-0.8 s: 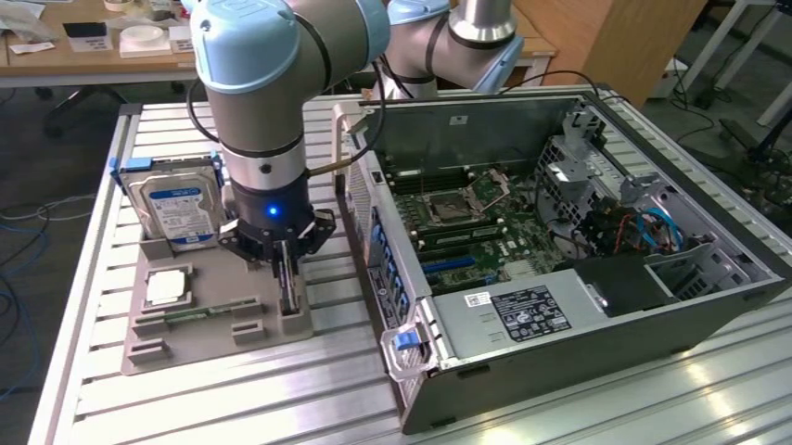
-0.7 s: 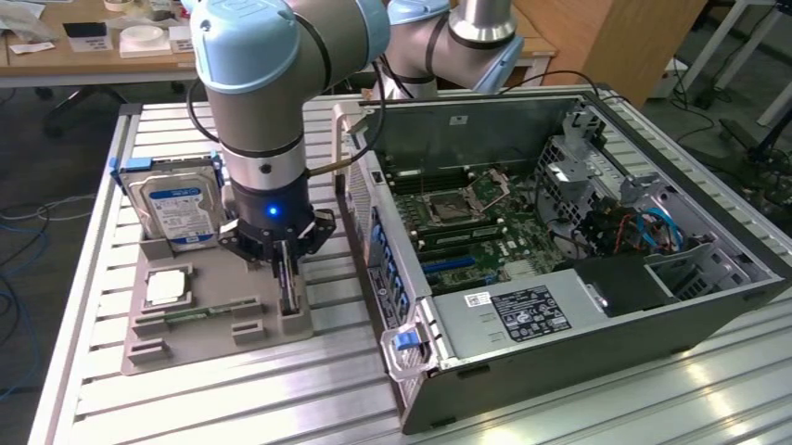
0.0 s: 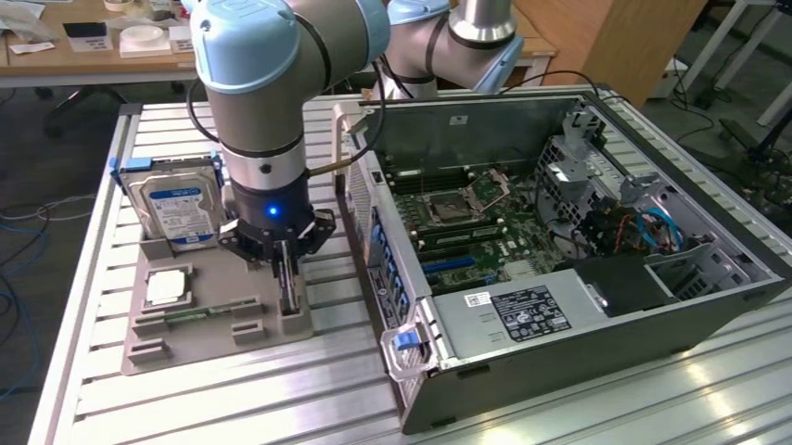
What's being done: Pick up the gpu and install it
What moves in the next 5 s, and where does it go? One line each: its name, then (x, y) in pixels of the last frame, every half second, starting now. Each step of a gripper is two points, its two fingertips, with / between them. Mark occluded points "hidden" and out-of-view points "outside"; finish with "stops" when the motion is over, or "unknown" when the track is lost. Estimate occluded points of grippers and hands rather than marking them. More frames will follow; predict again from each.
graphics card: (285, 263) (285, 262) (284, 257) (282, 249) (280, 240) (278, 229) (276, 216) (274, 204) (272, 192) (269, 176) (267, 158)
gripper: (291, 270)/(277, 272) (291, 270)/(277, 272) (290, 265)/(276, 267) (289, 258)/(274, 260) (288, 248)/(272, 250) (286, 237)/(270, 239) (284, 226)/(268, 227) (283, 214)/(266, 215) (281, 200)/(264, 202) (280, 185)/(261, 186) (278, 168)/(259, 170)

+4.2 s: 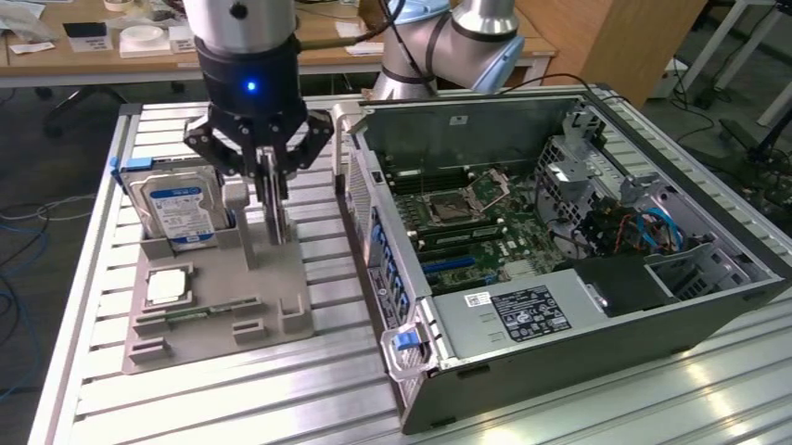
graphics card: (271, 187) (268, 169) (265, 151) (263, 134) (260, 116) (259, 106) (259, 102) (260, 99) (269, 97) (281, 97) (293, 96)
gripper: (281, 194)/(263, 196) (279, 178)/(260, 180) (277, 161)/(258, 163) (275, 143)/(255, 145) (272, 125)/(252, 126) (270, 105)/(249, 106) (270, 104)/(248, 105) (272, 104)/(250, 105) (278, 104)/(257, 105) (289, 103)/(268, 104) (300, 103)/(280, 104)

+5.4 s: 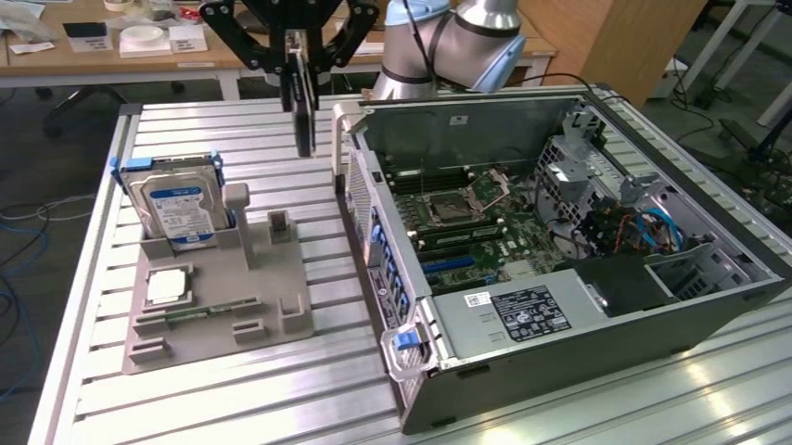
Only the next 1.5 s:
graphics card: (302, 95) (312, 94) (322, 94) (332, 93)
gripper: (309, 102)/(288, 103) (319, 102)/(298, 103) (327, 101)/(307, 102) (336, 101)/(316, 102)

